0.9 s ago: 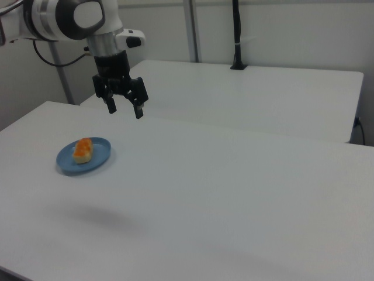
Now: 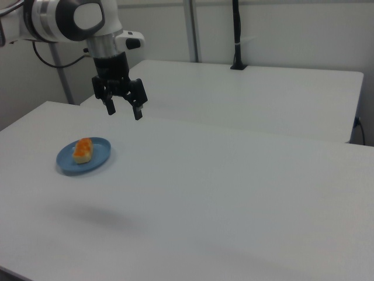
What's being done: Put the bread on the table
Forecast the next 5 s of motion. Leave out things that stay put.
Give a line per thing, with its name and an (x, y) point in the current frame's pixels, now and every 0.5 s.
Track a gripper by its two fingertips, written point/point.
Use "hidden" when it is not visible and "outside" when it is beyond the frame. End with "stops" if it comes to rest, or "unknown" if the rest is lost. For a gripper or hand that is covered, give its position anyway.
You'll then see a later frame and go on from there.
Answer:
orange-topped bread roll: (83, 150) (83, 150) (83, 150) (83, 150) (83, 150) (85, 146) (92, 140) (124, 150) (156, 159) stops
gripper: (139, 118)/(114, 114) (125, 123)/(101, 120) (94, 134)/(72, 132) (91, 149)/(70, 147) (91, 148)/(70, 146) (87, 154)/(75, 153) (98, 139)/(90, 138) (152, 150)/(144, 148) (163, 163)/(148, 160) (156, 136)/(136, 135) (145, 117)/(123, 114)

